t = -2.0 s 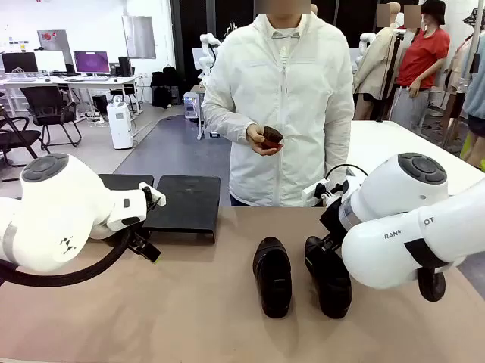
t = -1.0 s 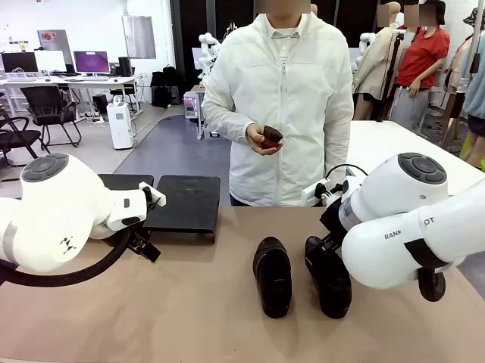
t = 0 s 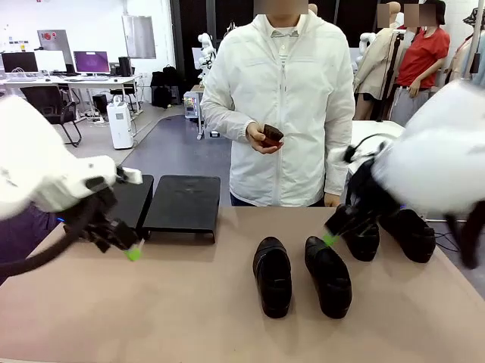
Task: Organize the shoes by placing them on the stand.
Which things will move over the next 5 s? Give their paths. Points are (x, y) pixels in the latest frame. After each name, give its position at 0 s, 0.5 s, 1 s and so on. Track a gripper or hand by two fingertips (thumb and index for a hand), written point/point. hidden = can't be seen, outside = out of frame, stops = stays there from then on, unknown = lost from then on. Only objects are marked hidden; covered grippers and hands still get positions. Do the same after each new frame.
black leather shoe: (357, 232) (357, 232) (357, 232) (357, 232) (357, 232) (342, 206) (304, 167) (294, 159) (292, 158) (294, 159) (297, 161)
red-brown shoe brush: (272, 136) (273, 135) (273, 135) (274, 136) (280, 143) (283, 145) (264, 146) (259, 146) (260, 145) (269, 145) (277, 146)
hand on the left: (264, 138)/(277, 149) (265, 137)/(277, 148) (266, 137)/(278, 148) (268, 138)/(280, 150) (272, 145)/(284, 157) (276, 147)/(288, 158) (256, 149)/(268, 160) (252, 148)/(264, 158) (253, 146)/(266, 155) (267, 145)/(280, 146) (277, 144)/(293, 138)
hand on the right: (327, 206)/(333, 208) (325, 205)/(332, 207) (328, 188)/(328, 197) (354, 191)/(371, 206) (367, 225)/(382, 247) (354, 195)/(367, 220) (315, 156)/(322, 182) (305, 147)/(311, 173) (303, 146)/(311, 173) (306, 147)/(314, 174) (308, 149)/(317, 175)
robot's left gripper: (135, 256)/(108, 248) (11, 229)/(8, 234) outside outside stops
robot's right gripper: (359, 232)/(330, 239) (468, 203)/(442, 179) outside outside (444, 216)/(408, 194) (478, 208)/(440, 185) outside outside/(458, 191) (328, 238)/(289, 223) (406, 198)/(370, 174) outside

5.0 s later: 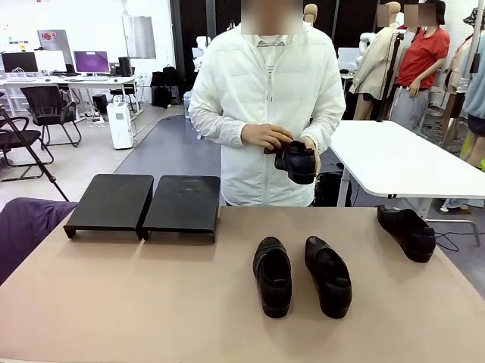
black leather shoe: (297, 161) (296, 161) (293, 160) (316, 181) (338, 201) (356, 218) (358, 225) (359, 232) stops
red-brown shoe brush: (277, 146) (271, 148) (258, 138) (262, 140) (266, 141) (270, 143) (272, 143) (273, 143) (271, 142) (268, 141) (264, 140)
hand on the left: (277, 144)/(293, 138) (271, 146)/(286, 143) (254, 135)/(264, 144) (258, 137)/(268, 147) (263, 139)/(272, 150) (267, 141)/(275, 152) (268, 140)/(277, 152) (270, 140)/(278, 151) (268, 139)/(277, 150) (265, 138)/(273, 149) (261, 137)/(270, 147)
hand on the right: (308, 149)/(317, 175) (308, 148)/(317, 175) (306, 147)/(314, 175) (329, 169)/(338, 195) (352, 191)/(361, 215) (368, 206)/(377, 228) (357, 195)/(364, 214) (347, 184)/(351, 199) outside outside outside
robot's right gripper: outside (442, 213)/(401, 194) (455, 204)/(416, 184) outside (476, 208)/(437, 187) outside outside outside (386, 220)/(349, 209) (308, 258)/(272, 253) (302, 273)/(267, 269)

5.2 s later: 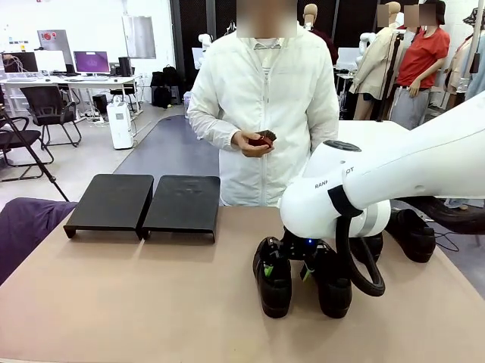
black leather shoe: (273, 277) (272, 277) (270, 277) (252, 282) (224, 288) (201, 294) (200, 297) stops
black leather shoe: (408, 233) (408, 233) (408, 233) (408, 233) (408, 233) (408, 232) (411, 225) (413, 218) (374, 190) (345, 171) hidden
red-brown shoe brush: (262, 140) (263, 141) (265, 143) (271, 146) (279, 148) (286, 150) (285, 150) (285, 150) hidden hidden hidden
hand on the left: (260, 137)/(268, 147) (261, 138)/(270, 148) (264, 141)/(272, 151) (269, 144)/(278, 153) (276, 146)/(285, 156) (282, 147)/(291, 157) (283, 147)/(291, 158) (283, 147)/(292, 159) (275, 144)/(284, 155) (265, 141)/(274, 151) (257, 138)/(267, 148)
hand on the right: outside outside outside outside outside outside outside (430, 212)/(444, 216) (390, 184)/(400, 199) (359, 163)/(368, 186) outside
robot's right gripper: (302, 278)/(268, 274) (294, 281)/(275, 278) (286, 281)/(284, 280) (278, 271)/(277, 271) (216, 284)/(214, 284) (218, 294)/(216, 294) (215, 300)/(210, 300) (223, 296)/(199, 297) (248, 278)/(210, 280) (261, 250)/(222, 251) (225, 281)/(184, 287)

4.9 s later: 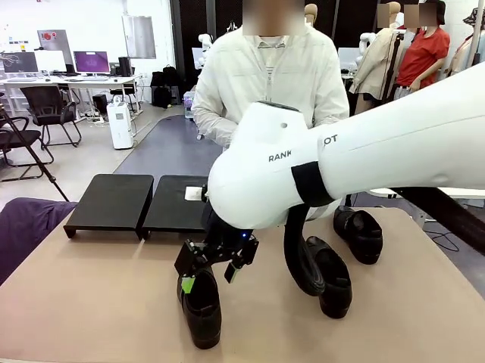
black leather shoe: hidden (293, 155) (291, 156) (290, 157) (294, 156) (304, 156) (315, 156) (320, 156) (316, 156) (310, 158) (311, 157)
red-brown shoe brush: hidden (255, 138) (254, 138) (254, 138) (261, 135) (278, 135) (298, 135) (301, 133) (292, 135) (293, 135) (286, 135)
hand on the left: (258, 139)/(268, 149) (253, 135)/(263, 146) (250, 135)/(259, 145) (251, 135)/(260, 145) (258, 131)/(268, 142) (277, 131)/(288, 135) (297, 131)/(311, 127) (302, 130)/(316, 124) (293, 130)/(307, 125) (293, 131)/(308, 127) (288, 131)/(302, 128)
hand on the right: outside (305, 144)/(308, 173) (304, 144)/(307, 174) (304, 145)/(306, 176) (309, 143)/(310, 175) (320, 144)/(319, 175) (331, 145)/(330, 175) (336, 146)/(336, 177) (333, 145)/(332, 177) (326, 147)/(328, 181) (327, 147)/(328, 180)
robot's left gripper: outside outside outside outside outside outside (53, 225)/(40, 236) (241, 235)/(200, 246) (247, 233)/(205, 244) (244, 259)/(203, 268) (240, 278)/(201, 286)
robot's right gripper: (227, 281)/(185, 288) (285, 243)/(248, 240) (475, 206)/(444, 175) outside stops

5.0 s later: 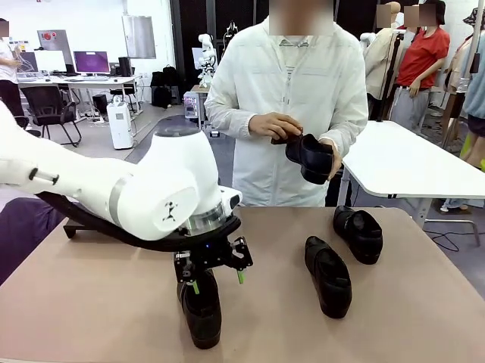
black leather shoe: (199, 300) (199, 300) (199, 300) (162, 285) (124, 270) (86, 256) (71, 254) (77, 243) (85, 206) (96, 182) (101, 190)
black leather shoe: (311, 157) (307, 156) (305, 152) (305, 150) (306, 149) (306, 147) (305, 148) stops
red-brown shoe brush: (286, 135) (286, 135) (285, 131) (283, 130) (281, 129) (280, 128) (284, 130) (282, 131) (280, 131) (282, 130) (286, 130)
hand on the left: (288, 131)/(302, 128) (287, 130)/(301, 127) (286, 126)/(300, 123) (284, 125)/(298, 121) (282, 124)/(296, 120) (280, 123)/(293, 119) (285, 125)/(299, 121) (283, 126)/(297, 123) (281, 126)/(294, 123) (282, 126)/(296, 123) (287, 126)/(301, 123)
hand on the right: (327, 147)/(328, 180) (323, 145)/(325, 178) (321, 141)/(323, 174) (322, 140)/(325, 172) (322, 138)/(326, 170) (323, 137)/(328, 168) (322, 137)/(328, 167) (322, 137)/(328, 167) (321, 137)/(326, 168) stops
robot's left gripper: (240, 278)/(201, 286) (244, 286)/(207, 294) (232, 294)/(212, 297) (220, 297)/(218, 297) (205, 280)/(204, 280) (106, 256)/(105, 257) (84, 251)/(83, 251) (89, 252)/(87, 252) (87, 199)/(86, 199) (95, 175)/(95, 175) (105, 187)/(104, 187)

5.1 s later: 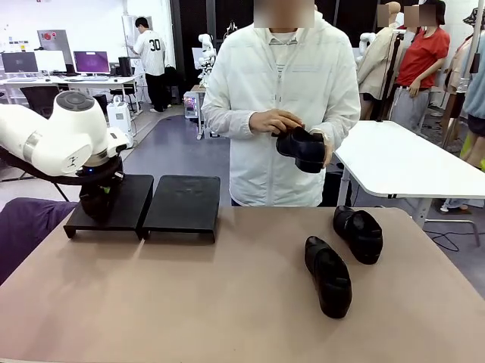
black leather shoe: (302, 149) (303, 149) (302, 148) (299, 148) (296, 148) (294, 148) (295, 148) (296, 147) (305, 149) (326, 154) (390, 190)
red-brown shoe brush: (287, 129) (285, 129) (280, 131) (274, 129) (269, 127) (266, 125) (265, 122) (265, 120) (268, 118) (277, 119) (282, 121)
hand on the left: (288, 126)/(302, 123) (286, 125)/(300, 122) (280, 126)/(294, 123) (277, 122)/(287, 124) (275, 119)/(280, 125) (271, 116)/(275, 125) (268, 114)/(274, 122) (264, 111)/(273, 118) (266, 110)/(276, 117) (276, 111)/(286, 119) (280, 113)/(289, 122)
hand on the right: (318, 137)/(324, 166) (320, 137)/(327, 166) (318, 136)/(326, 166) (314, 135)/(322, 166) (310, 134)/(319, 165) (308, 134)/(317, 165) (309, 133)/(319, 165) (311, 133)/(320, 164) (320, 135)/(329, 166) (342, 140)/(352, 172) (410, 180)/(422, 209)
robot's left gripper: (106, 188)/(105, 188) (107, 188)/(95, 185) (118, 177)/(91, 172) (121, 170)/(89, 168) (59, 226)/(31, 235) (39, 225)/(14, 245) stops
robot's right gripper: outside outside outside outside outside outside outside outside (483, 211)/(459, 177) (460, 207)/(431, 182) outside

